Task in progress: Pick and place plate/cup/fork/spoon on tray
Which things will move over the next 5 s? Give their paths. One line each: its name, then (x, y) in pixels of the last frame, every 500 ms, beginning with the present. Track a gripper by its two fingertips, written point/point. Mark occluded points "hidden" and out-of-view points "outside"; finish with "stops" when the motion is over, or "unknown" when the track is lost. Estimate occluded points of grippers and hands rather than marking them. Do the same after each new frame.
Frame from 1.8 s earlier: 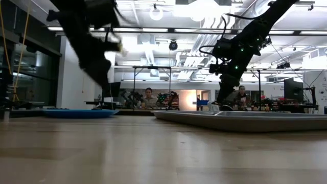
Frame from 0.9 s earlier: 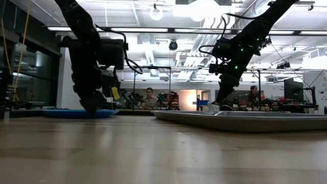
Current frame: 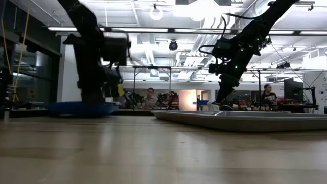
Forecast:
blue plate: (82, 109) (119, 60) (181, 74) (232, 90) (236, 107) (240, 107) (242, 110) (243, 115) stops
robot's left gripper: (95, 106)/(95, 107) (120, 53)/(120, 53) (173, 47)/(173, 47) (210, 91)/(210, 91) (216, 103)/(216, 104) (219, 98)/(218, 104) (227, 90)/(226, 102) (222, 91)/(222, 101) (208, 75)/(208, 83) (162, 28)/(163, 23) (129, 15)/(128, 8)
robot's right gripper: (217, 103)/(217, 103) (210, 91)/(210, 91) (217, 60)/(217, 60) (220, 63)/(220, 63) (220, 64)/(220, 64) (220, 64)/(220, 64) (220, 64)/(220, 64) (220, 64)/(220, 64) (222, 66)/(222, 66) (221, 67)/(221, 67) (218, 64)/(218, 64)

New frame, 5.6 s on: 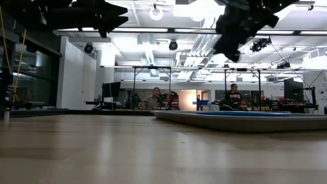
fork with teal handle: hidden hidden hidden hidden hidden hidden hidden (313, 58) (216, 28) (167, 32) (160, 26)
robot's left gripper: (128, 18)/(128, 11) (128, 18)/(128, 11) (129, 19)/(128, 12) (129, 20)/(128, 13) (128, 18)/(128, 12) (128, 18)/(128, 11) (128, 18)/(128, 12) (128, 18)/(128, 12) (130, 10)/(127, 2) (152, 36)/(151, 29) (159, 45)/(157, 38)
robot's right gripper: (215, 49)/(215, 54) outside outside outside outside outside outside outside (203, 21)/(203, 21) (167, 22)/(167, 22) (164, 12)/(164, 12)

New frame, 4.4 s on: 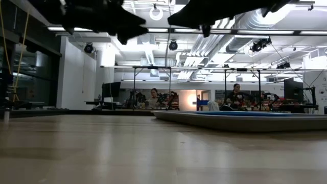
fork with teal handle: (169, 34) (161, 27) (157, 22) (158, 24) (159, 26) (159, 25) (158, 25) (155, 24) (136, 24) (121, 33) (122, 41)
robot's left gripper: (149, 31)/(146, 23) (158, 46)/(156, 39) (159, 38)/(156, 29) (164, 44)/(164, 38) (165, 41)/(165, 37) (165, 40)/(165, 37) (165, 39)/(165, 38) (163, 41)/(162, 40) (142, 34)/(141, 31) (98, 49)/(96, 44) (100, 57)/(99, 51)
robot's right gripper: (169, 21)/(169, 21) (164, 12)/(164, 12) (164, 3)/(164, 3) (164, 6)/(164, 6) (164, 9)/(164, 9) (164, 8)/(164, 8) (164, 8)/(164, 8) (164, 12)/(165, 18) (166, 24)/(167, 29) (171, 32)/(170, 35) (175, 41)/(173, 42)

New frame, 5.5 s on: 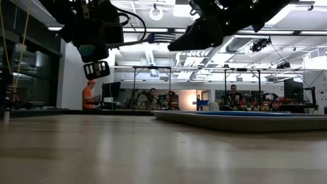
fork with teal handle: (127, 44) (128, 45) (128, 46) (129, 47) (156, 65) (202, 86) (228, 93) (235, 92) (241, 91) (240, 92) (239, 94)
robot's left gripper: (106, 55)/(105, 49) (107, 58)/(106, 52) (108, 58)/(106, 53) (110, 59)/(109, 53) (130, 55)/(128, 45) (138, 57)/(138, 54) (145, 54)/(145, 51) stops
robot's right gripper: (170, 49)/(169, 48) (165, 46)/(165, 45) (164, 41)/(164, 41) (164, 43)/(164, 42) (186, 56)/(186, 56) (223, 74)/(223, 74) (238, 83)/(238, 83) (252, 73)/(252, 73) (260, 75)/(260, 75) (254, 78)/(254, 78) (255, 78)/(255, 78)

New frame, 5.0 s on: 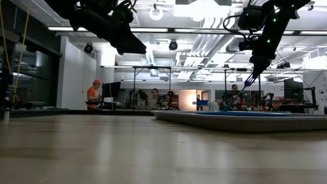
fork with teal handle: (239, 94) (228, 85) (218, 76) (208, 68) (210, 70) (210, 75) (207, 86) (201, 104) (201, 109) (205, 109) (202, 112)
robot's right gripper: (255, 78)/(255, 78) (235, 63)/(235, 63) (232, 61)/(232, 61) (233, 61)/(233, 61) (234, 62)/(234, 62) (236, 62)/(236, 62) (233, 81)/(233, 81) (225, 98)/(225, 98) (225, 107)/(225, 107) stops

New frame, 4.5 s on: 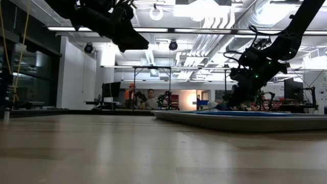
robot's right gripper: (227, 107)/(227, 107) (226, 109)/(226, 109) (224, 113)/(224, 113) (227, 114)/(228, 115) (227, 110)/(229, 112) (225, 103)/(227, 104) (207, 91)/(209, 93) (191, 101)/(191, 101) (191, 113)/(191, 113) (191, 113)/(191, 113) (193, 115)/(193, 115)

